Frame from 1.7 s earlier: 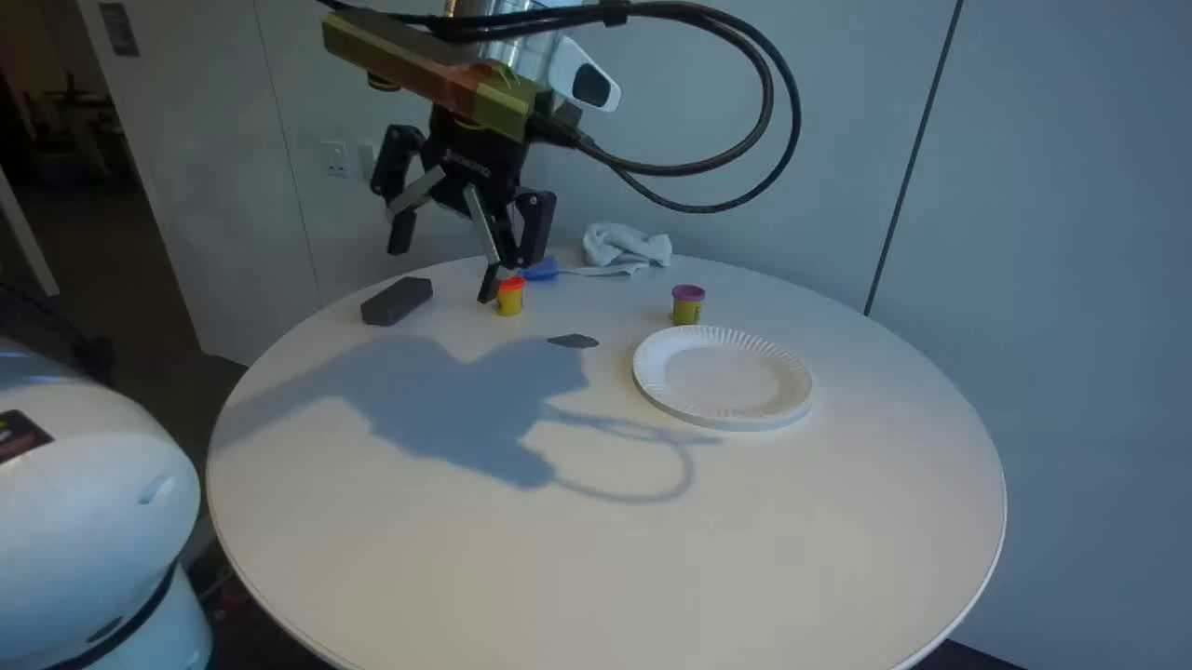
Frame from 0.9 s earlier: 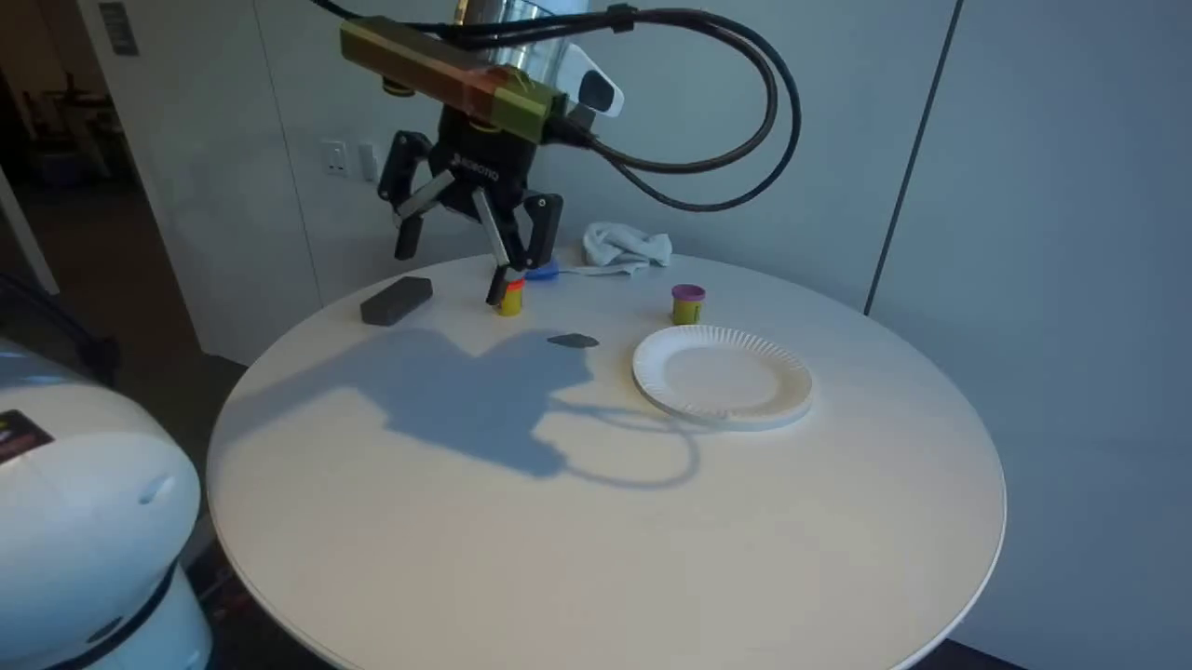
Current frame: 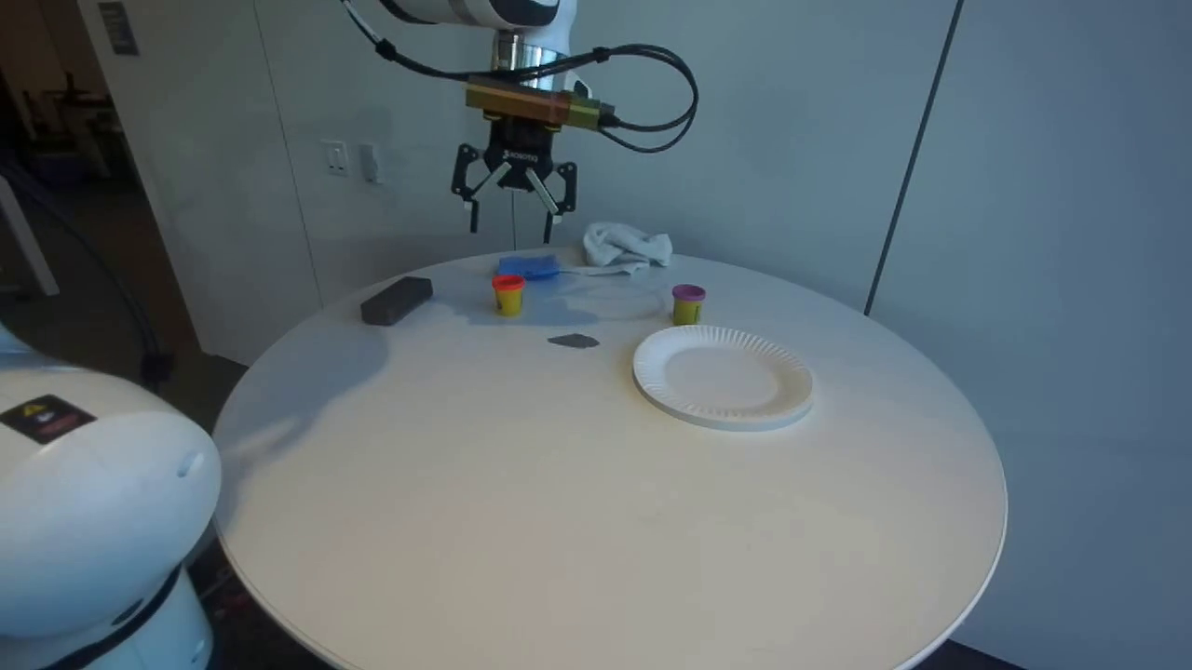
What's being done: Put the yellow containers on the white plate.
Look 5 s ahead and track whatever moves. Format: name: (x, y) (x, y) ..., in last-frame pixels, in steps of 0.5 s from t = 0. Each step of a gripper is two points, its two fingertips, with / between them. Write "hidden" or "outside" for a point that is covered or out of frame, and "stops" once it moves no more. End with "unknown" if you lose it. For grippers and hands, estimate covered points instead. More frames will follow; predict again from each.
yellow container with red lid: (509, 294) (509, 294) (509, 294) (507, 294) (504, 294) (509, 294) (509, 294) (508, 294) (509, 292) (552, 270) (650, 237)
gripper: (545, 242)/(479, 233) (565, 260)/(508, 253) (551, 281)/(497, 275) (553, 283)/(498, 279) (544, 292)/(489, 287) (539, 285)/(484, 281) (537, 284)/(482, 281) (526, 287)/(471, 285) (520, 293)/(490, 293) (551, 278)/(521, 280) (674, 226)/(636, 231)

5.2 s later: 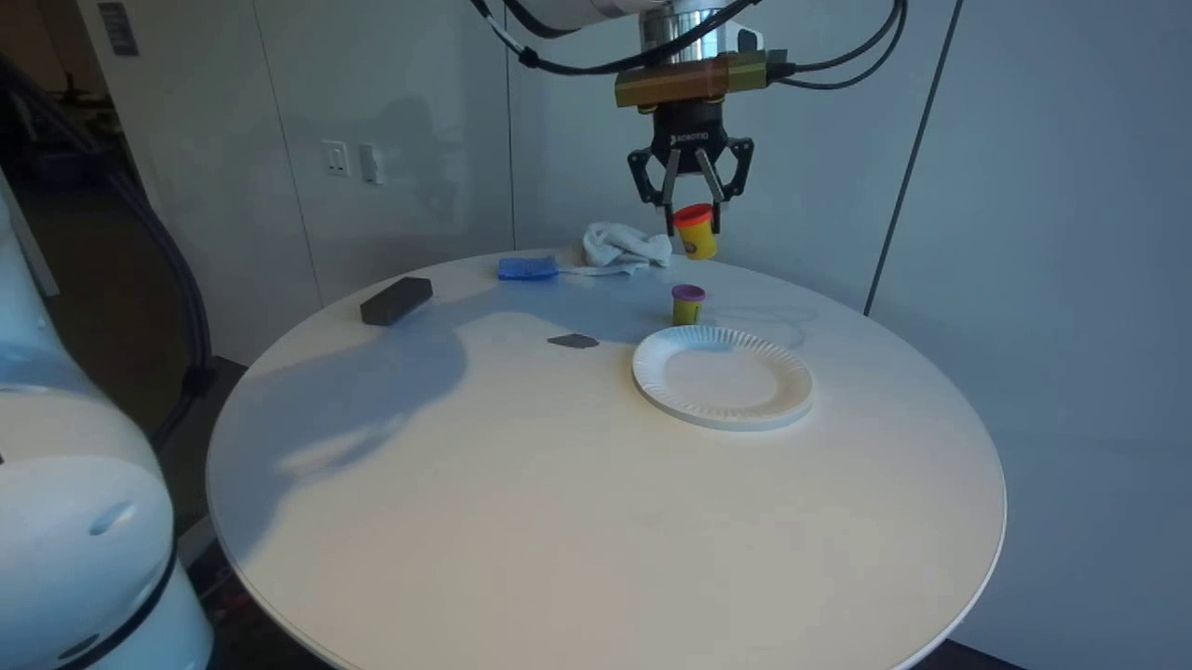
yellow container with red lid: (697, 231) (695, 288) (704, 331) stops
gripper: (717, 232)/(676, 235) (713, 290)/(675, 286) (722, 336)/(685, 328) (722, 345)/(688, 333) (721, 348)/(685, 334) (756, 332)/(695, 317) (722, 260)/(662, 261) (691, 269)/(634, 269) (708, 292)/(650, 295) (717, 296)/(660, 299) (723, 299)/(682, 302)

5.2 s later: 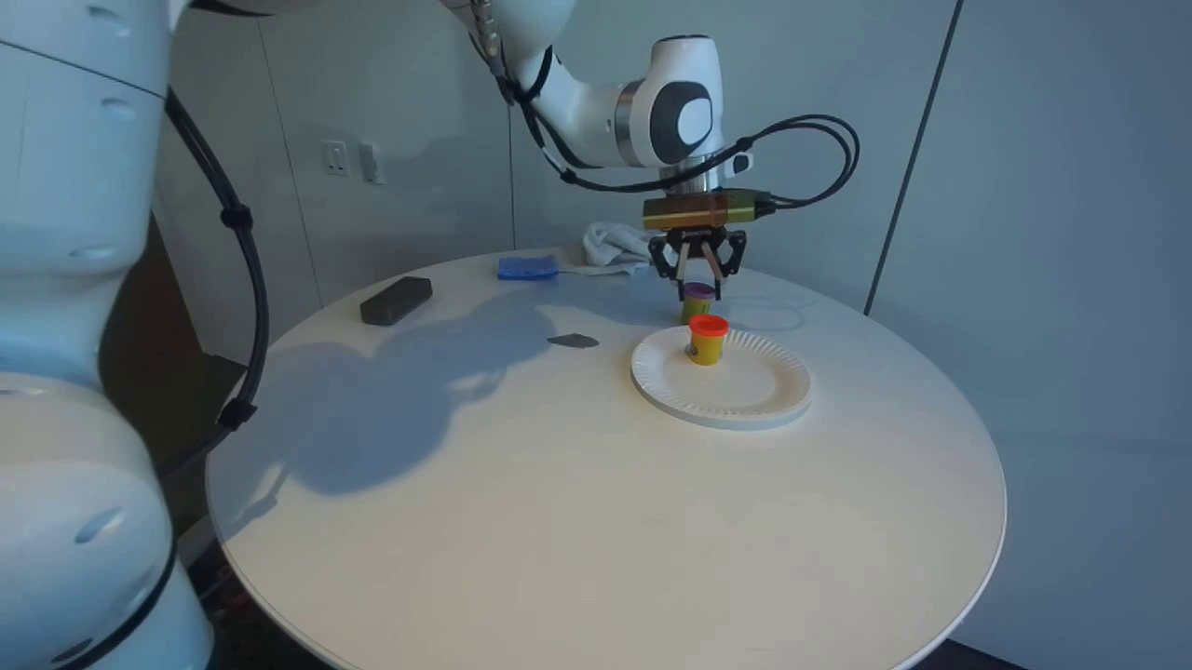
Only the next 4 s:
yellow container with purple lid: (697, 303) (706, 292) (715, 288) (725, 285) (714, 321) (698, 365) stops
gripper: (716, 298)/(684, 300) (720, 290)/(689, 292) (769, 248)/(732, 253) (765, 264)/(724, 265) (721, 342)/(683, 336) (723, 370)/(689, 360) (731, 366)/(683, 350) (767, 315)/(700, 310) (654, 214)/(583, 212)

